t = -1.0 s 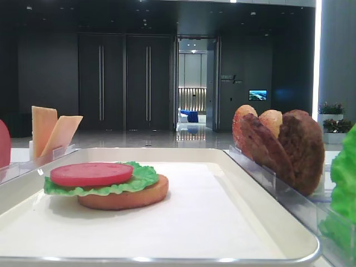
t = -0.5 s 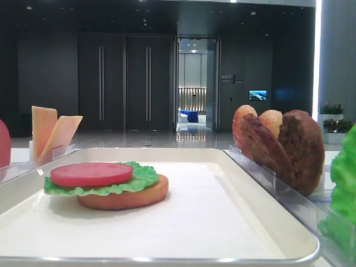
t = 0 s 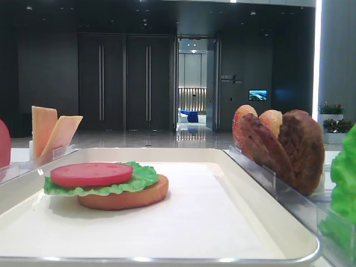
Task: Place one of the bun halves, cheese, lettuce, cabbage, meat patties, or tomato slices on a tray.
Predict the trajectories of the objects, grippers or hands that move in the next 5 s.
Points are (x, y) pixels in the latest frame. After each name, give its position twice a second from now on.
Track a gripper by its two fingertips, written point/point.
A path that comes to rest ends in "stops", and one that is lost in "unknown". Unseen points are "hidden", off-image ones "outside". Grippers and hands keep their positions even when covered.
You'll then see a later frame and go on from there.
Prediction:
brown meat patty: (268, 152) (268, 152) (268, 152) (268, 152) (268, 152) (268, 152) (268, 150) (268, 145) (264, 137) (200, 107) (74, 53)
robot's right gripper: outside outside outside (292, 28)/(333, 32) (206, 61)/(248, 64) (200, 90)/(243, 92) (218, 114)/(260, 114) (224, 133)/(249, 132) (240, 112)/(249, 112) (202, 74)/(210, 75) (64, 11)/(72, 18)

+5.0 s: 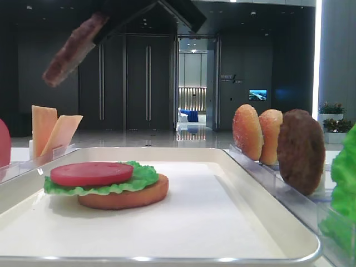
brown meat patty: (75, 50) (59, 93) (61, 124) (71, 142) (70, 162) (68, 175) stops
robot's right gripper: (66, 13)/(75, 20) (40, 42)/(49, 49) (47, 90)/(57, 96) (59, 102)/(68, 106) (63, 115)/(73, 119) (94, 63)/(135, 84) (158, 40)/(197, 53) (303, 56)/(338, 58) outside outside outside

